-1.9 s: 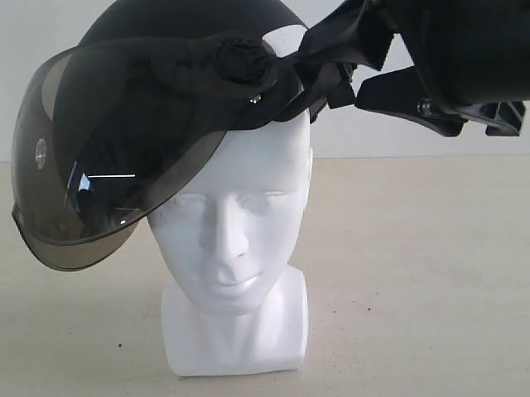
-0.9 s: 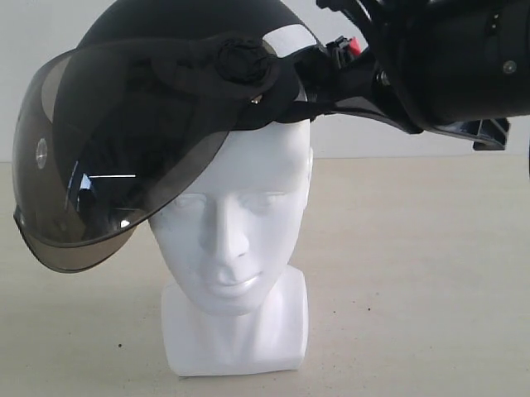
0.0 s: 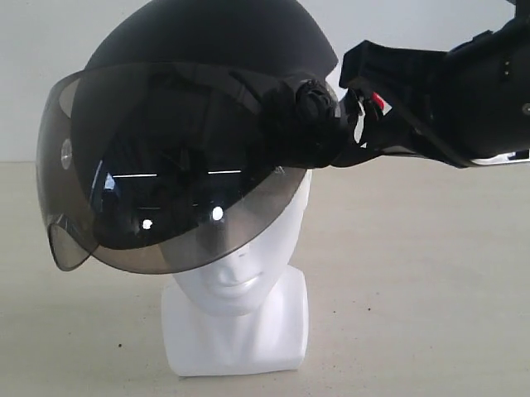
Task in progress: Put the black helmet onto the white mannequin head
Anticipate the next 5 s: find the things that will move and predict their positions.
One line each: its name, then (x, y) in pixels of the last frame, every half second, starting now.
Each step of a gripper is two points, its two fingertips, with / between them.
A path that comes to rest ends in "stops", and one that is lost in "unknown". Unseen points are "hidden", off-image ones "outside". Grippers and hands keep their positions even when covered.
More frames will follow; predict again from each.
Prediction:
black helmet with tinted visor: (190, 127) (197, 129) (201, 131) stops
black robot gripper: (343, 79)/(348, 142) (347, 85)/(358, 144) (344, 101)/(364, 151) (342, 108)/(383, 153) (366, 137)/(431, 171) (397, 153)/(475, 178) outside outside outside outside outside

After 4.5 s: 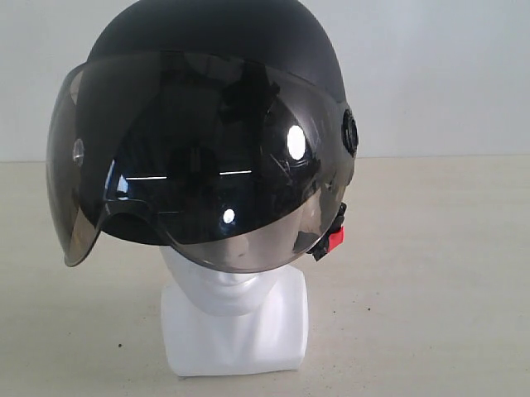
black helmet with tinted visor: (203, 129) (203, 129) (203, 129) (203, 129) (203, 129) (203, 129) (203, 129) (203, 130) (206, 137) (210, 145) (210, 146)
black robot gripper: outside outside outside outside outside (71, 6)/(104, 2) (111, 8)/(143, 3) (135, 29)/(164, 24) (137, 41)/(174, 64) (132, 45)/(180, 105) (130, 51)/(180, 113)

